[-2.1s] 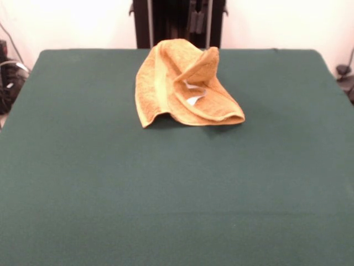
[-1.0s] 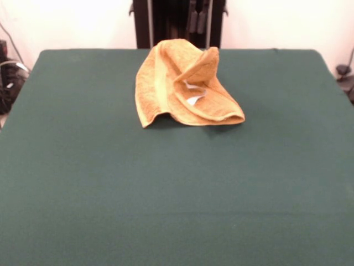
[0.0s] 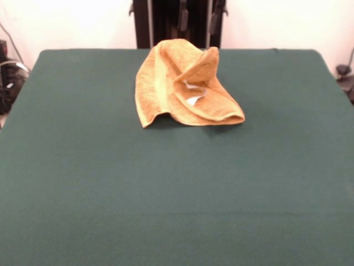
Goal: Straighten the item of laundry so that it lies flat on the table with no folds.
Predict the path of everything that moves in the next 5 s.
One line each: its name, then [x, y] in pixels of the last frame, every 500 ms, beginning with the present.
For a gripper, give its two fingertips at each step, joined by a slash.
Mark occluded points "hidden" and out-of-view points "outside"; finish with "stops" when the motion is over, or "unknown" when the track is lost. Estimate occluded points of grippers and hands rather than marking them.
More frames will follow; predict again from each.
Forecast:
gripper: [214, 36]/[192, 33] [214, 36]/[192, 33] [213, 38]/[191, 35] [202, 68]/[181, 66] [206, 78]/[186, 76] [206, 79]/[186, 77] [207, 78]/[187, 76] [208, 76]/[188, 74] [205, 75]/[196, 74] [201, 75]/[201, 75] [205, 74]/[205, 74]

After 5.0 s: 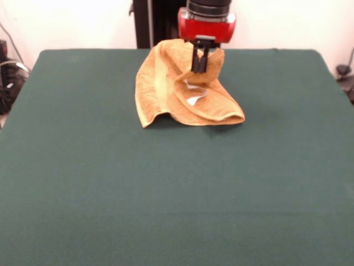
gripper: [204, 74]/[204, 74] [207, 73]/[207, 73] [207, 70]/[207, 70] [207, 70]/[207, 70] [217, 71]/[197, 69] [217, 71]/[196, 69] [216, 70]/[195, 68] [214, 60]/[193, 58] [206, 58]/[185, 55] [205, 57]/[183, 55] [204, 42]/[180, 39]

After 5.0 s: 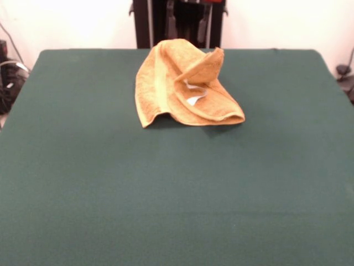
gripper: [204, 42]/[180, 39] [204, 27]/[179, 24] [204, 26]/[179, 23] [202, 46]/[180, 43] [192, 63]/[172, 61] [190, 67]/[170, 65] [190, 67]/[170, 65] [189, 64]/[169, 62] [192, 70]/[172, 68] [192, 73]/[173, 71] [192, 75]/[173, 73]

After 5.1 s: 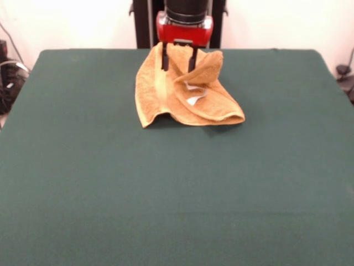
gripper: [193, 74]/[173, 73] [195, 78]/[177, 77] [197, 82]/[180, 81] [204, 80]/[187, 79] [221, 66]/[203, 65] [229, 60]/[212, 59] [228, 61]/[210, 60] [221, 60]/[204, 59] [214, 60]/[196, 58] [208, 60]/[190, 58] [209, 58]/[191, 57]

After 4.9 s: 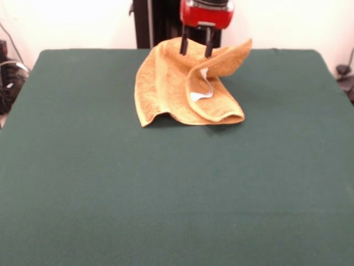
gripper: [209, 58]/[191, 57] [210, 56]/[192, 54] [210, 54]/[191, 52] [207, 54]/[188, 52] [207, 65]/[189, 64] [209, 72]/[192, 71] [210, 77]/[193, 76] [211, 78]/[194, 77] [225, 75]/[208, 75] [240, 71]/[224, 71] [246, 70]/[230, 71]

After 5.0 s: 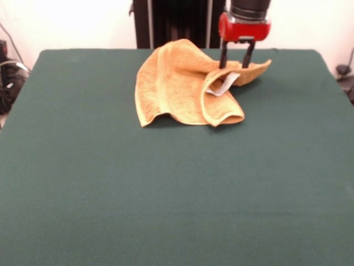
gripper: [246, 70]/[230, 71] [248, 70]/[232, 71] [257, 64]/[239, 64] [252, 52]/[232, 51] [205, 47]/[184, 45] [183, 56]/[164, 53] [190, 66]/[172, 64] [195, 69]/[179, 68] [197, 70]/[180, 69] [198, 70]/[182, 69] [204, 67]/[187, 67]

